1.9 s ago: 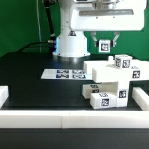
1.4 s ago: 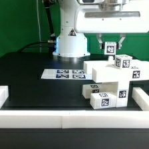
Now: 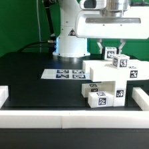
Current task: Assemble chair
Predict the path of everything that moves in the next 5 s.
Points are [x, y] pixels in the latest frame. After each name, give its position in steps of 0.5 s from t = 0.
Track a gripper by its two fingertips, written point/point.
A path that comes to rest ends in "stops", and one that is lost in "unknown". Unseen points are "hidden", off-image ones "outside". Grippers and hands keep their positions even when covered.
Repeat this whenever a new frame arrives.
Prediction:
white cube nut with markers: [111, 53] [111, 53] [110, 53] [109, 53] [108, 53] [108, 53] [108, 53] [108, 53] [108, 53] [110, 53] [111, 53]
white chair assembly: [115, 78] [115, 78] [115, 78] [115, 78] [114, 77] stops
gripper: [105, 54]/[116, 54] [105, 54]/[116, 54] [106, 54]/[116, 54] [106, 53]/[116, 54] [107, 53]/[116, 55] [108, 52]/[117, 55] [103, 52]/[124, 55] [101, 53]/[124, 54] [100, 54]/[122, 53] [101, 55]/[119, 52] [106, 54]/[114, 53]

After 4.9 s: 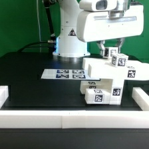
white cube nut with markers: [111, 53] [110, 53] [108, 53] stops
white chair assembly: [114, 76] [113, 77] [112, 77] [111, 77] stops
gripper: [106, 54]/[114, 53] [106, 54]/[114, 53] [103, 54]/[113, 55] [104, 54]/[114, 55] [102, 54]/[117, 56] [100, 54]/[123, 55] [100, 54]/[122, 53] [101, 56]/[119, 53] [102, 56]/[116, 52] [106, 55]/[111, 54] [104, 55]/[112, 54]

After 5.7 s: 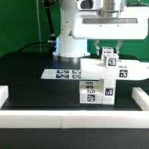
gripper: [103, 55]/[113, 55] [103, 54]/[113, 55] [104, 54]/[113, 55] [99, 54]/[120, 56] [98, 55]/[121, 55] [98, 56]/[119, 54] [100, 56]/[114, 55] [103, 56]/[112, 55] [103, 56]/[112, 56] [104, 55]/[112, 57] [105, 55]/[111, 57]

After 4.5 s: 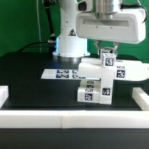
gripper: [104, 55]/[112, 57] [105, 55]/[111, 57] [103, 54]/[115, 58] [100, 54]/[120, 57] [99, 55]/[121, 56] [98, 56]/[121, 55] [98, 57]/[119, 55] [104, 56]/[113, 56] [104, 56]/[114, 57] [105, 56]/[113, 57] [106, 56]/[112, 58]

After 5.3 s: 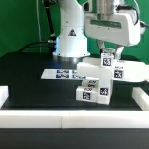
gripper: [106, 55]/[114, 58] [103, 55]/[123, 58] [101, 56]/[124, 57] [100, 57]/[123, 56] [105, 57]/[118, 56] [106, 57]/[115, 57] [105, 57]/[114, 58] [106, 57]/[114, 58] [106, 56]/[117, 59] [103, 56]/[124, 58] [102, 56]/[125, 57]

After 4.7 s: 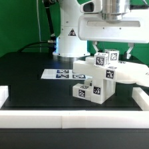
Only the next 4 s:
gripper: [102, 56]/[124, 58] [101, 57]/[124, 57] [107, 57]/[117, 57] [107, 57]/[117, 57] [108, 57]/[117, 58] [109, 57]/[117, 58] [105, 56]/[123, 59] [103, 56]/[126, 57] [102, 57]/[126, 57]

